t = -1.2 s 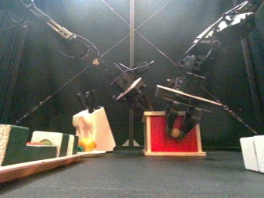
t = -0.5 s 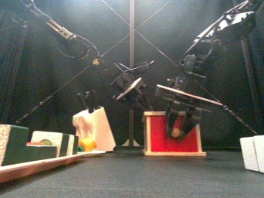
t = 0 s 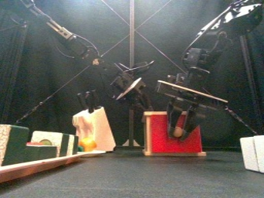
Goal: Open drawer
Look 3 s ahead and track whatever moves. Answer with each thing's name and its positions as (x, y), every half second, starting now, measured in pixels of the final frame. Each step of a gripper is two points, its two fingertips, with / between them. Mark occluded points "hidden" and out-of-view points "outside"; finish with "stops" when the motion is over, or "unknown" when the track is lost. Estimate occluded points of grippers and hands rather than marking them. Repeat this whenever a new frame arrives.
red drawer with wooden knob: (176, 134) (181, 133) stops
left gripper: (153, 113)/(149, 115) (153, 113)/(149, 115) (153, 113)/(149, 115) (153, 113)/(149, 115) (152, 113)/(149, 114) (152, 113)/(148, 114) (154, 99)/(151, 101)
right gripper: (170, 137)/(182, 141) (178, 138)/(190, 141) (178, 138)/(191, 142) (178, 139)/(190, 142) (176, 135)/(194, 140) (173, 129)/(199, 137) (172, 127)/(198, 135)

